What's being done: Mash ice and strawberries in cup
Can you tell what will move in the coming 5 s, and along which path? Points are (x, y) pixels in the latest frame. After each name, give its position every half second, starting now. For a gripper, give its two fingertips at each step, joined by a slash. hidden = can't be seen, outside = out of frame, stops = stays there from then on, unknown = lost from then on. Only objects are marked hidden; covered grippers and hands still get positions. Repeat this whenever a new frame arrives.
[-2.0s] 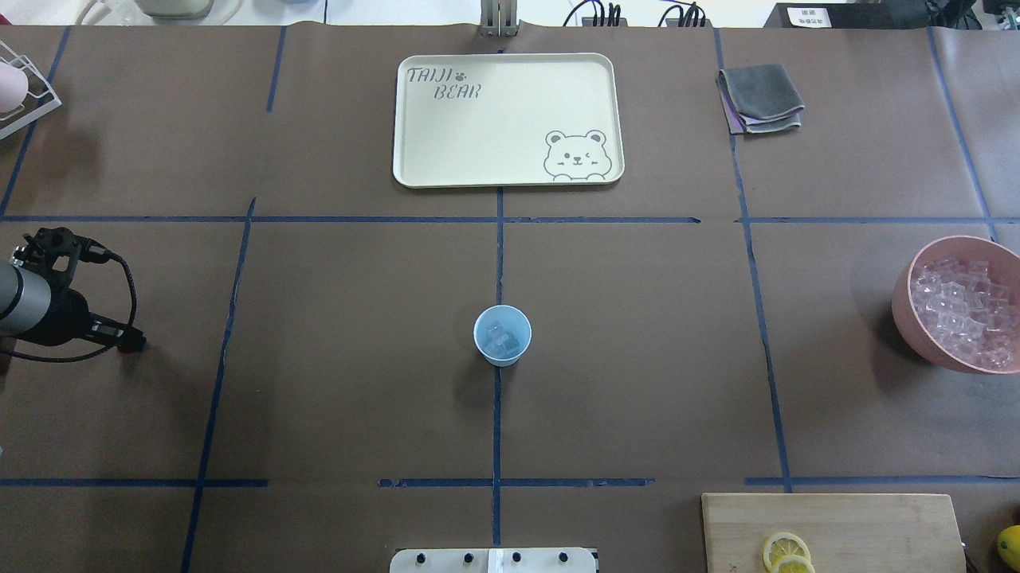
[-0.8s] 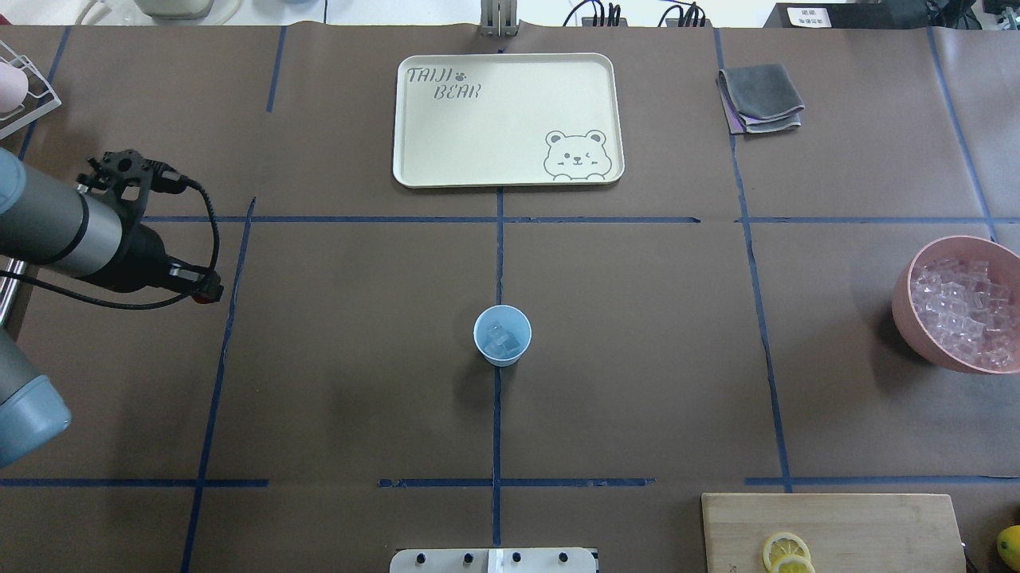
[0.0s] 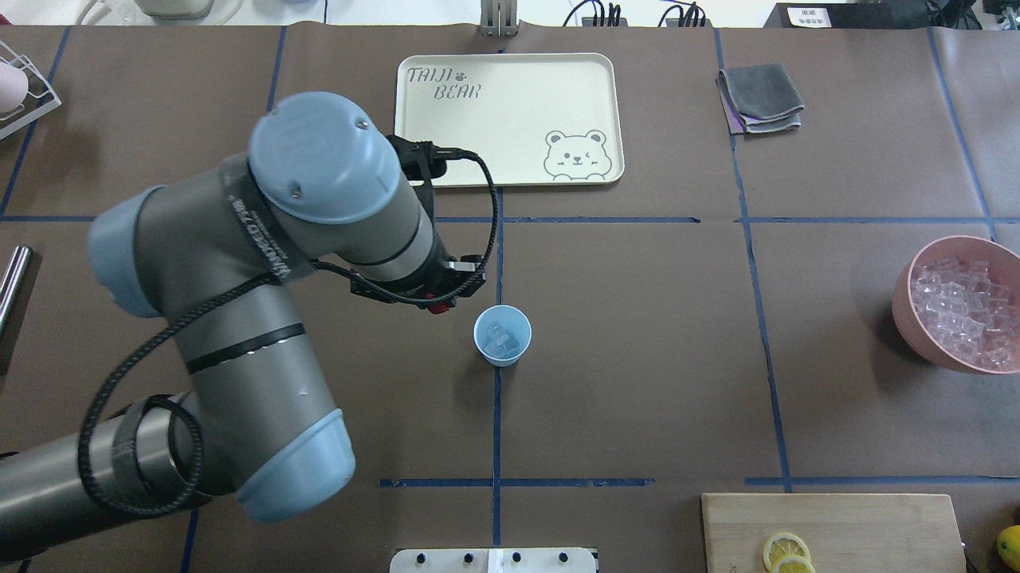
red strawberry: (438, 301) hidden hidden (507, 344) stops
robot's left gripper: (424, 301)/(449, 300) (481, 322)/(505, 320) (489, 322)/(513, 319) (470, 321)/(534, 316) (395, 285)/(463, 292) (200, 191)/(264, 209) outside/(52, 174) outside outside outside/(19, 268) outside/(34, 282)

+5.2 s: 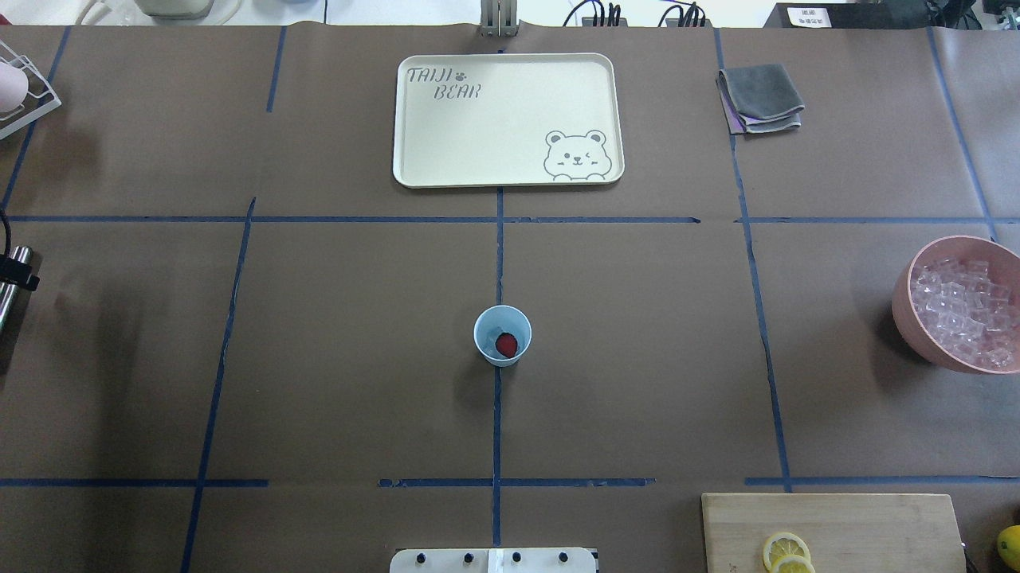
steel muddler with black tip: (6, 302) (7, 301) (8, 298) (50, 253) (107, 198) (199, 170) (291, 142) (387, 180) (483, 228) (504, 272) (507, 284)
robot's left gripper: outside/(34, 284) outside/(32, 286) (5, 284)/(21, 286) (27, 260)/(43, 263) (111, 165)/(125, 172) (188, 106)/(199, 118) (305, 104)/(313, 120) (433, 153)/(441, 173) (498, 200)/(506, 223) (511, 251)/(518, 274) (512, 261)/(519, 283)

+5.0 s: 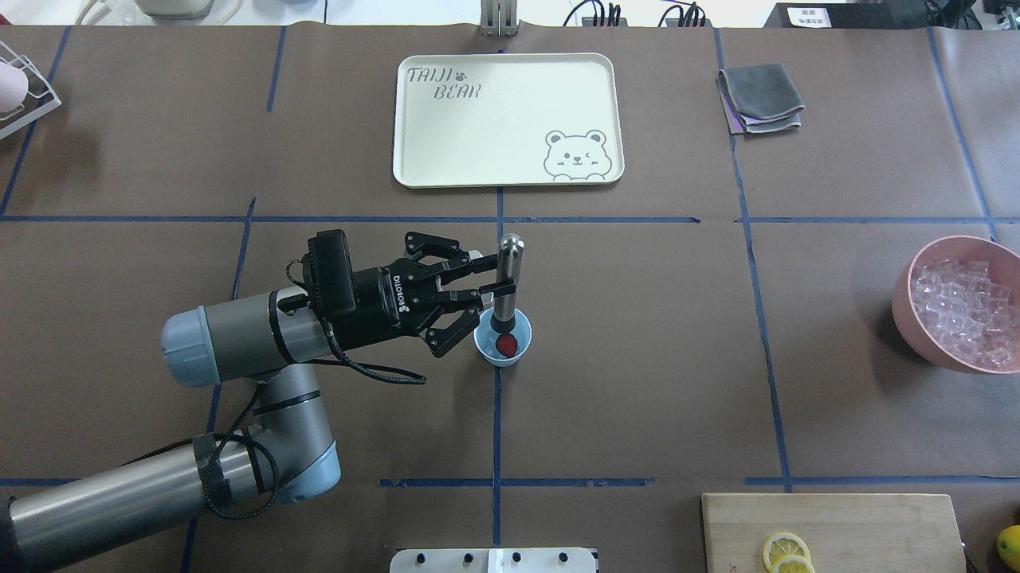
steel muddler with black tip: (507, 285) (510, 295) (513, 305) (516, 314) (510, 263) (515, 239) (469, 253) (371, 282) (216, 242) (76, 217) (19, 240)
robot's left gripper: (512, 261)/(519, 283) (513, 279)/(520, 300) (517, 301)/(524, 322) (521, 298)/(529, 319) (509, 239)/(518, 260) (522, 213)/(532, 235) (504, 212)/(519, 233) (393, 244)/(409, 262) (249, 211)/(268, 226) (89, 169)/(111, 175) (17, 214)/(38, 218)

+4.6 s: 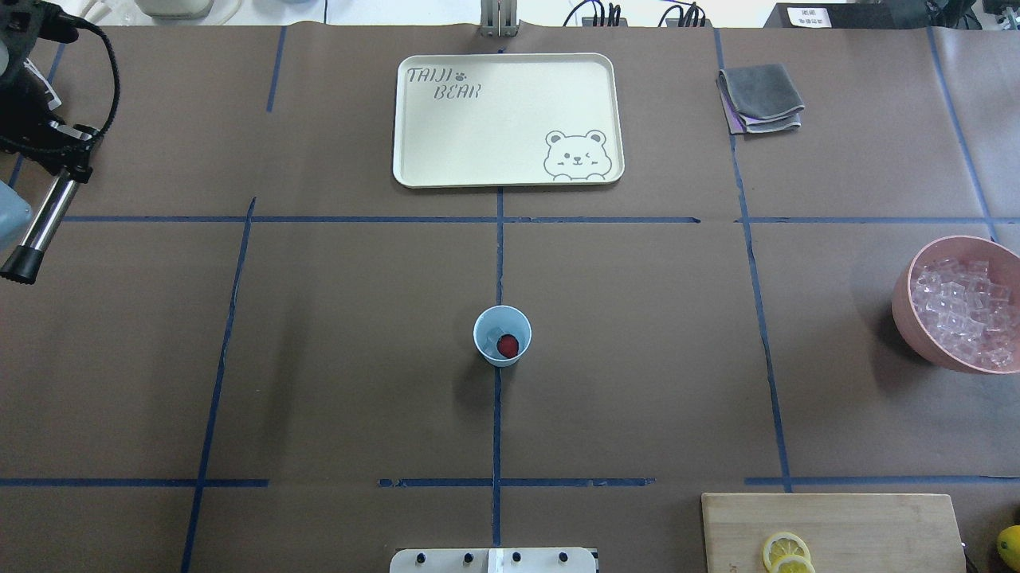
steel muddler with black tip: (49, 213) (11, 248) (3, 262) (1, 272) (6, 281) (10, 290) (14, 298) stops
robot's left gripper: (65, 171)/(87, 177) (9, 227)/(29, 230) outside/(8, 262) outside/(0, 273) outside/(9, 274) outside/(30, 278) outside/(37, 276) outside outside stops

